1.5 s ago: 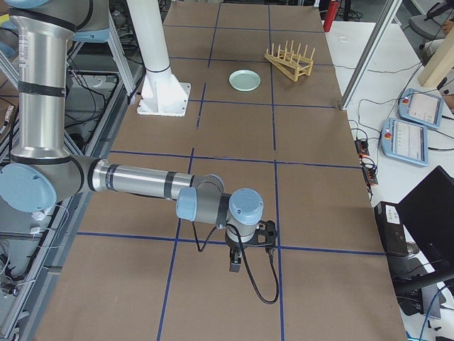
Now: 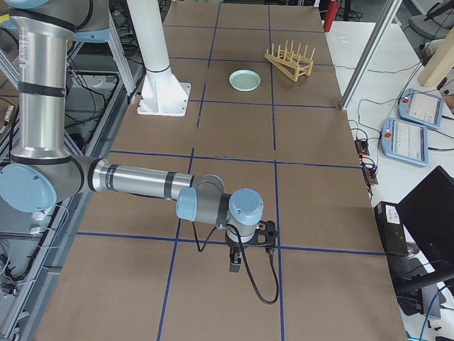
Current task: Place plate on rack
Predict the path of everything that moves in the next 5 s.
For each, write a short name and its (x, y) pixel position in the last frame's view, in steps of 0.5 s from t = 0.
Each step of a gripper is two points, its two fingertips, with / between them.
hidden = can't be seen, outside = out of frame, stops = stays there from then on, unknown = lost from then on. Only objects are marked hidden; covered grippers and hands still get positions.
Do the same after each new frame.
pale green plate: (245, 80) (245, 80) (245, 80) (245, 80) (245, 80) (245, 80) (245, 80) (245, 80) (249, 67) (254, 53) (260, 35)
robot's left gripper: outside/(270, 2) (265, 17)/(265, 22) (259, 42)/(260, 50) (249, 67)/(251, 77) (247, 83)/(248, 93) (245, 87)/(245, 95) (244, 89)/(244, 96) (244, 91)/(244, 96) (243, 93)/(244, 93) (246, 75)/(246, 75) (263, 35)/(263, 35)

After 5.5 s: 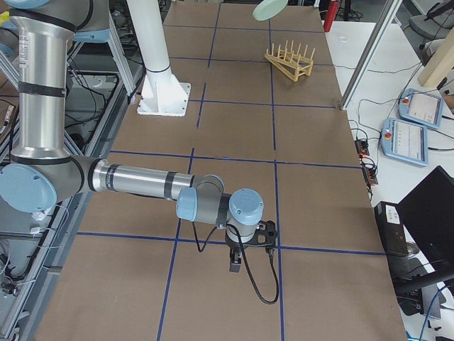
pale green plate: (270, 8) (280, 13) (290, 18) (300, 23) (303, 27) (305, 31) (307, 35) (305, 39) (304, 42) (303, 46) (304, 48)
robot's left gripper: (273, 3)/(273, 3) outside (287, 6)/(287, 6) (300, 13)/(300, 13) (308, 19)/(308, 18) (308, 23)/(309, 22) (307, 27)/(307, 27) (305, 32)/(306, 32) (304, 37)/(304, 37) (303, 40)/(304, 39) (301, 43)/(304, 37)

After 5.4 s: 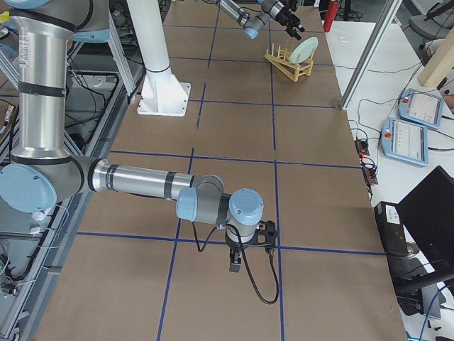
robot's left gripper: (300, 43)/(303, 35) (297, 36)/(298, 33) (289, 20)/(288, 23) (281, 10)/(277, 17) outside/(270, 6) outside/(262, 1) outside/(257, 2) stops

